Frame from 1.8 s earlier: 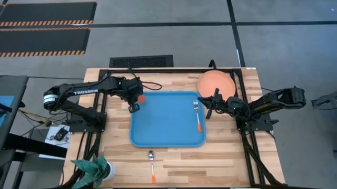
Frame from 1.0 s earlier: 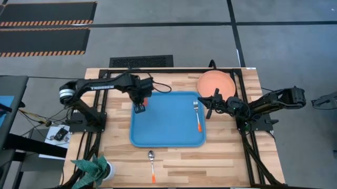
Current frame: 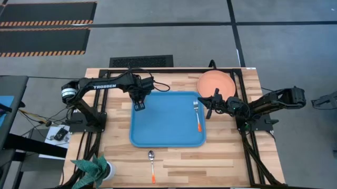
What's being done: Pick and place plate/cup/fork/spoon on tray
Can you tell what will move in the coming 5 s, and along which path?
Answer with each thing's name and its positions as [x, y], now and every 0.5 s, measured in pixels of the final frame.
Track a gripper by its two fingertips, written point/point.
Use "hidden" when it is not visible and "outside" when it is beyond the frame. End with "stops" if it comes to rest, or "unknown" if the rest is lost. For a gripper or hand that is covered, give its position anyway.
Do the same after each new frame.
robot's left gripper: [138, 98]/[138, 98] [138, 100]/[138, 100] [138, 100]/[138, 100] [137, 99]/[137, 102] [137, 97]/[138, 101] [139, 92]/[140, 96] [145, 100]/[145, 101] [145, 122]/[145, 122] [141, 123]/[141, 123] [140, 120]/[140, 120] [140, 120]/[140, 120]

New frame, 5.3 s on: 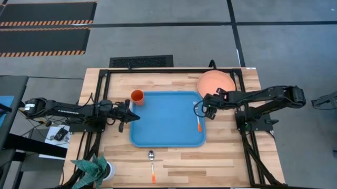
peach plate: [216, 87] [216, 87] [216, 87] [217, 85] [203, 89] [186, 95] [170, 105] [161, 116] [159, 117] stops
robot's right gripper: [207, 106]/[210, 101] [210, 105]/[213, 100] [211, 104]/[213, 100] [212, 104]/[213, 101] [209, 95]/[209, 95] [189, 103]/[189, 102] [174, 124]/[174, 124] [170, 133]/[169, 133] [168, 134]/[168, 133] stops

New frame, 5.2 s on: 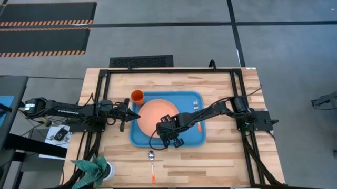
robot's left gripper: [140, 117]/[140, 117] [140, 117]/[140, 117] [140, 117]/[140, 117] [140, 118]/[140, 118] [140, 124]/[140, 124] [143, 137]/[143, 137] [147, 149]/[148, 151] [150, 152]/[151, 157] [155, 151]/[156, 156] [158, 153]/[159, 157] [159, 154]/[159, 156]
robot's right gripper: [168, 136]/[167, 135] [169, 137]/[167, 135] [171, 138]/[168, 132] [175, 128]/[175, 127] [182, 117]/[183, 117] [187, 113]/[187, 113] [188, 121]/[188, 121] [189, 127]/[189, 127] [190, 130]/[190, 130] stops

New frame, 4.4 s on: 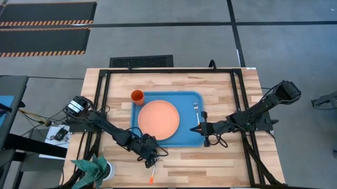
spoon with orange handle: [154, 169] [154, 170] [154, 171] [154, 171] [152, 169] [149, 172] [149, 172] [149, 172] [149, 172] [150, 174] [163, 148]
robot's left gripper: [157, 152]/[158, 156] [159, 153]/[159, 157] [159, 154]/[159, 155] [158, 154]/[158, 154] [153, 152]/[153, 152] [149, 154]/[150, 155] [151, 153]/[152, 157] [150, 154]/[151, 158] [151, 155]/[152, 159] [152, 157]/[152, 157] [160, 135]/[160, 135]

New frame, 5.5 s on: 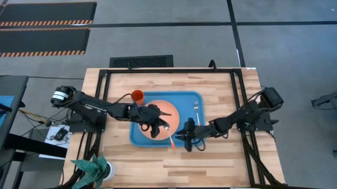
spoon with orange handle: [170, 136] [172, 118] [172, 117] [173, 116] [174, 115] [182, 112] [188, 112] [188, 115] stops
robot's left gripper: [166, 123]/[166, 123] [166, 108]/[166, 108] [166, 107]/[166, 107] [166, 108]/[166, 108] [163, 108]/[164, 110] [158, 111]/[159, 114] [145, 118]/[145, 119] [140, 117]/[140, 117] stops
robot's right gripper: [176, 138]/[176, 134] [171, 121]/[174, 116] [169, 117]/[172, 114] [171, 115]/[171, 114] [171, 114]/[172, 113] [178, 110]/[178, 110] [187, 111]/[187, 111] [185, 114]/[186, 114] [186, 115]/[187, 115] stops

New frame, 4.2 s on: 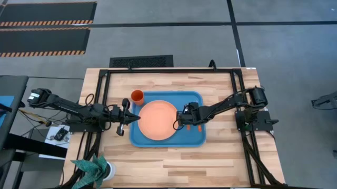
robot's right gripper: [186, 115]/[188, 115] [186, 115]/[188, 115] [187, 114]/[189, 114] [187, 112]/[189, 112] [170, 112]/[171, 111] [173, 115]/[174, 115] [175, 115]/[176, 115] [177, 113]/[177, 113] [171, 112]/[171, 111] [177, 108]/[177, 108] [195, 105]/[195, 105]

